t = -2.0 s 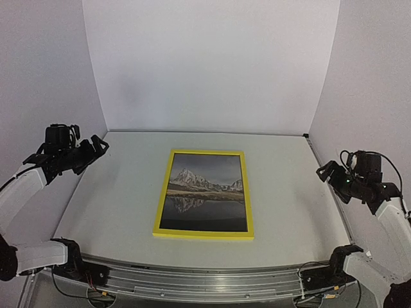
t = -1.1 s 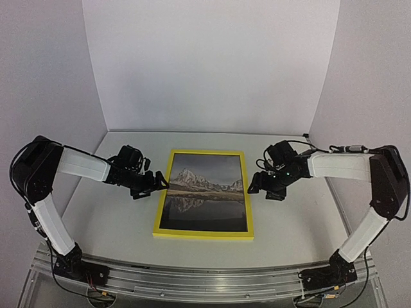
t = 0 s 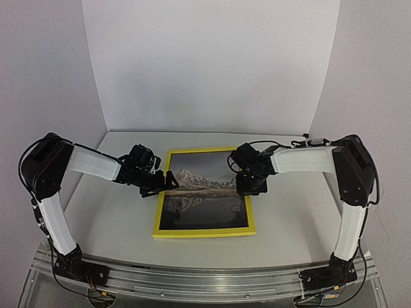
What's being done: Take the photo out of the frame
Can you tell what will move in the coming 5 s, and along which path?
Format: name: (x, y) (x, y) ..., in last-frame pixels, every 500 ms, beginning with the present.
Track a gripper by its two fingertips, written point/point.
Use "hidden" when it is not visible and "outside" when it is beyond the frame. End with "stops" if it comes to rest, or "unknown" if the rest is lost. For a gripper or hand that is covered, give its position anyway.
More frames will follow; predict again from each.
yellow picture frame: (203, 194) (222, 172) (224, 159) (213, 165) (208, 169) (200, 174) (193, 180) (187, 189) (184, 191) (195, 195) (202, 198)
robot's left gripper: (159, 191)/(178, 185) (159, 145)/(179, 135) (174, 122)/(189, 104) (179, 115)/(191, 93) (165, 123)/(180, 102) (160, 124)/(171, 108) (158, 122)/(166, 109) (147, 131)/(153, 123) (146, 149)/(149, 145) (167, 154)/(170, 151) (173, 164)/(179, 157)
robot's right gripper: (245, 192)/(248, 192) (252, 141)/(255, 139) (234, 118)/(236, 115) (216, 124)/(217, 120) (202, 134)/(203, 130) (185, 146)/(188, 134) (145, 175)/(160, 143) (174, 116)/(198, 113) (214, 154)/(238, 156) (240, 164)/(262, 170) (251, 173)/(273, 180)

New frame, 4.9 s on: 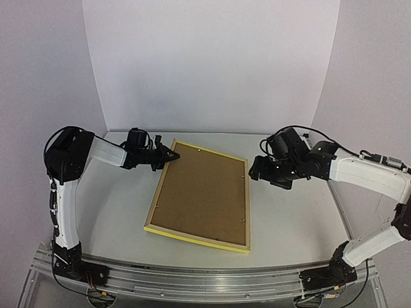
yellow picture frame: (202, 196) (202, 202) (202, 203) (202, 203) (203, 203) (219, 201) (224, 201) stops
robot's left gripper: (176, 159)/(178, 156) (159, 169)/(175, 159) (152, 188)/(169, 182) (157, 192)/(166, 190) (161, 193)/(165, 192) (177, 196)/(181, 195) (180, 197)/(184, 195) stops
robot's right gripper: (250, 172)/(272, 180) (254, 177)/(276, 184) (246, 202)/(265, 205) (242, 210)/(256, 212) (245, 207)/(248, 207) (261, 196)/(267, 197) (239, 176)/(258, 172) (199, 226)/(205, 212) (191, 228)/(196, 211) (188, 222)/(195, 207) (187, 217)/(195, 206)

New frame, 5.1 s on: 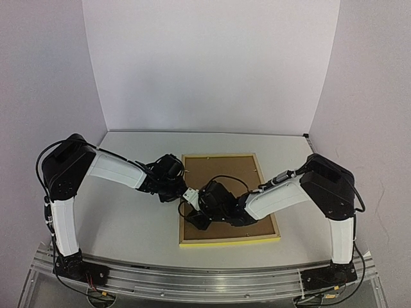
robot's left gripper: (181, 196)/(185, 194) (182, 198)/(186, 196) (174, 202)/(192, 195) (174, 151)/(195, 149) (182, 153)/(197, 156) (182, 158)/(190, 161) (172, 182)/(175, 183) (170, 193)/(173, 193) stops
robot's right gripper: (187, 217)/(196, 205) (194, 207)/(205, 199) (220, 178)/(245, 175) (254, 215)/(277, 221) (256, 225)/(277, 235) (262, 212)/(280, 222) (274, 196)/(289, 202) (277, 183)/(299, 188) (227, 189)/(240, 176) (201, 213)/(204, 195) (198, 215)/(200, 197)

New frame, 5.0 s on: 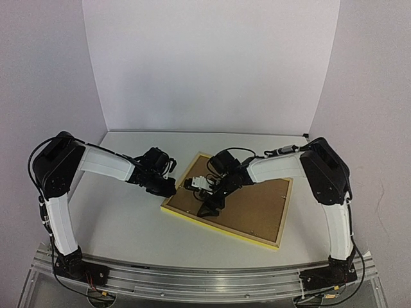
yellow picture frame: (231, 200) (231, 199) (231, 198) (231, 197) (229, 196) (227, 196) (225, 196) (220, 193) (216, 187) stops
robot's left gripper: (171, 192)/(174, 193) (171, 192)/(174, 193) (170, 192)/(174, 192) (170, 192)/(173, 192) (170, 192)/(173, 192) (168, 197)/(172, 197) (168, 210)/(171, 210) (170, 227)/(175, 225) (146, 226)/(172, 217) (144, 173)/(163, 165) (160, 169)/(167, 167)
robot's right gripper: (199, 215)/(201, 197) (188, 212)/(191, 194) (182, 205)/(187, 189) (188, 188)/(200, 176) (258, 181)/(278, 185) (276, 205)/(289, 209) (279, 197)/(282, 197) (270, 182)/(272, 183) (265, 180)/(273, 182) (265, 165)/(283, 169) (251, 176)/(271, 178)

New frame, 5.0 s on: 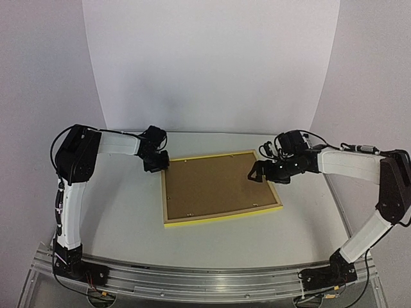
yellow picture frame: (216, 187) (213, 201) (211, 210) (208, 213) (206, 213) (206, 212) (205, 212) (205, 212) (206, 212) (209, 213) (213, 217)
robot's left gripper: (161, 169)/(166, 167) (154, 183)/(157, 182) (146, 198)/(149, 197) (145, 199)/(148, 198) (142, 201)/(145, 199) (142, 201)/(145, 199) (137, 191)/(159, 182) (182, 168)/(200, 172) (190, 175)/(197, 178) (173, 188)/(177, 188) (167, 207)/(171, 206)
robot's right gripper: (249, 177)/(269, 179) (206, 207)/(221, 194) (174, 235)/(184, 215) (161, 236)/(171, 215) (155, 225)/(170, 206) (170, 209)/(191, 193) (239, 196)/(264, 197) (247, 222)/(269, 228) (246, 221)/(265, 228) (249, 185)/(265, 192) (241, 169)/(258, 171)

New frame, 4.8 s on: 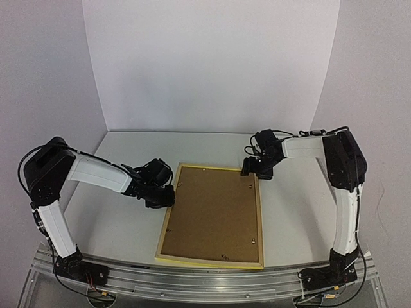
robot's left gripper: (169, 203)/(173, 202) (166, 208)/(170, 207) (164, 209)/(168, 207) (164, 209)/(168, 207) (161, 209)/(164, 207) (159, 208)/(163, 207) (160, 211)/(164, 209) (163, 214)/(166, 212) (161, 218)/(173, 210) (143, 203)/(165, 190) (136, 194)/(158, 184)
robot's right gripper: (242, 174)/(258, 177) (251, 166)/(271, 168) (190, 221)/(201, 202) (177, 246)/(183, 224) (169, 239)/(178, 216) (166, 221)/(181, 203) (181, 214)/(200, 199) (221, 178)/(241, 172) (244, 192)/(258, 190) (240, 186)/(242, 185) (235, 178)/(236, 177)

